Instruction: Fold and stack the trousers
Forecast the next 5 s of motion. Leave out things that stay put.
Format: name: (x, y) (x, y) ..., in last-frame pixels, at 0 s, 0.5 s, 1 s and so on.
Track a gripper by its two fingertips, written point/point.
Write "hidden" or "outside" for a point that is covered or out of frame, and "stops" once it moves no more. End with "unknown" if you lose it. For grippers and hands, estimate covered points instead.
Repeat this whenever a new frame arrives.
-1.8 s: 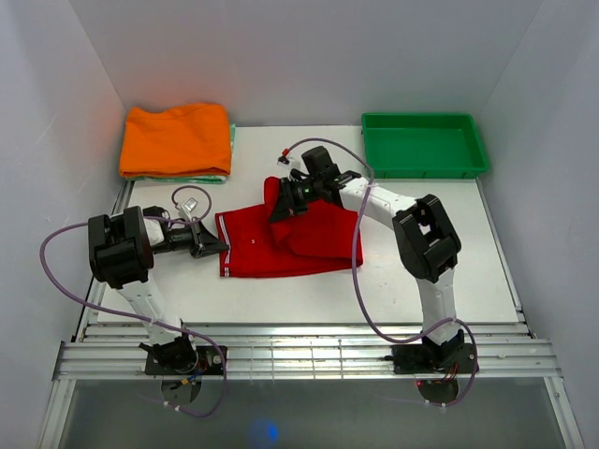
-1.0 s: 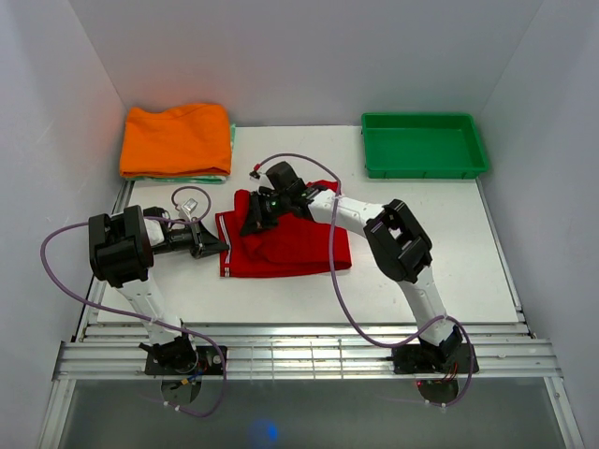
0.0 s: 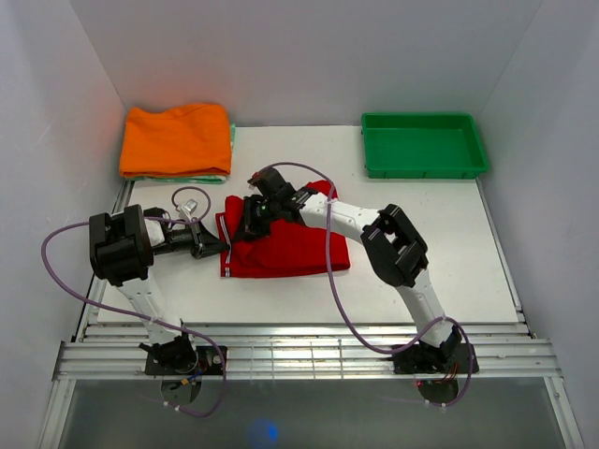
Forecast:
red trousers: (285, 235) (284, 234) (283, 234) (283, 234) (283, 234) (283, 234) (283, 233) (281, 231) (280, 230) (280, 229) (283, 220)
robot's left gripper: (229, 247)/(229, 247) (229, 247)/(230, 246) (189, 237)/(198, 228) (206, 207)/(214, 208) (239, 260)/(243, 253) (229, 223)/(234, 219) (232, 210)/(237, 205) (221, 185)/(230, 177) (134, 171)/(154, 163) (162, 233)/(176, 220) (178, 247)/(185, 229)
robot's right gripper: (233, 243)/(233, 243) (219, 243)/(233, 247) (220, 214)/(237, 214) (321, 215)/(330, 207) (327, 268)/(336, 266) (325, 257)/(332, 252) (308, 223)/(317, 217) (305, 208)/(319, 197) (235, 261)/(241, 229) (245, 276)/(246, 252) (246, 252)/(246, 251)

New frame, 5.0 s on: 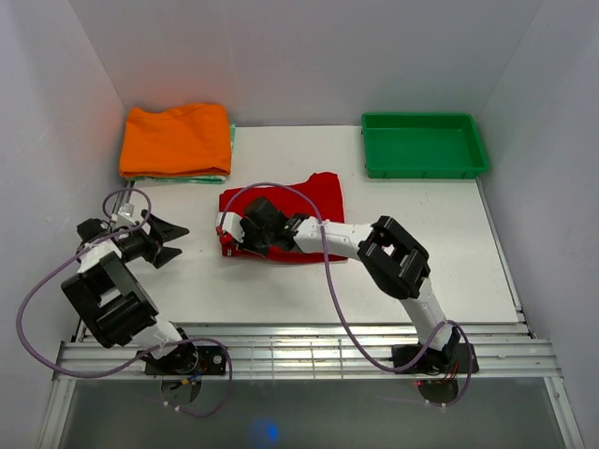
red trousers: (284, 220) (282, 220) (278, 219) (277, 218) (278, 217) (281, 217) (284, 217) (286, 218) (289, 204) (278, 148) (265, 118)
robot's left gripper: (181, 249)/(188, 230) (208, 235)/(215, 217) (223, 235)/(229, 214) (227, 233)/(234, 211) (233, 228)/(238, 209) (237, 225)/(241, 207) (243, 222)/(246, 208) (245, 220)/(246, 215) (250, 202)/(252, 199) (257, 133)/(261, 133) (247, 106)/(253, 106)
robot's right gripper: (247, 249)/(247, 248) (243, 245)/(243, 244) (234, 236)/(235, 236) (229, 230)/(230, 230) (228, 230)/(229, 229) (231, 227)/(231, 226) (235, 226)/(235, 225) (233, 233)/(238, 227) (278, 232)/(290, 211) (330, 224)/(346, 206) (332, 224)/(349, 205)

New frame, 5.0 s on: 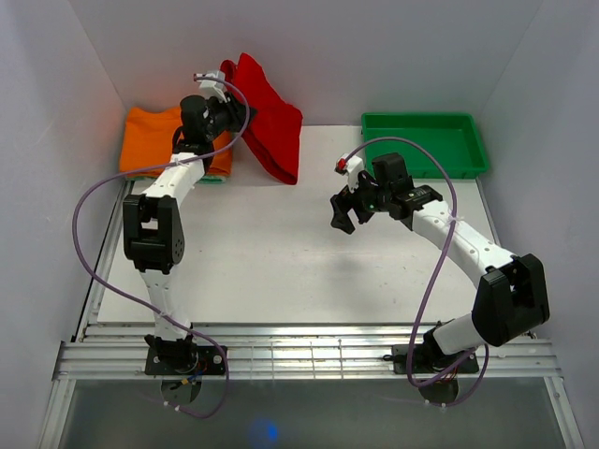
red trousers: (266, 119) (241, 107) (239, 104) (215, 107) (197, 101) (187, 106) (182, 121) (178, 131) (174, 136) stops
robot's left gripper: (250, 109)/(255, 109) (229, 94)/(234, 94) (227, 87)/(232, 87) (203, 94)/(208, 93) (187, 87)/(192, 86) (173, 91)/(178, 90) (154, 116)/(160, 115) (128, 126)/(149, 124) (87, 104)/(117, 107) (108, 114)/(128, 116) (126, 136)/(144, 138)
robot's right gripper: (332, 224)/(349, 205) (332, 224)/(348, 206) (332, 226)/(348, 207) (332, 227)/(348, 209) (331, 227)/(348, 210) (331, 229)/(347, 211) (330, 231)/(346, 214) (330, 232)/(345, 216) (331, 233)/(346, 215) (333, 231)/(349, 213) (337, 236)/(353, 218)

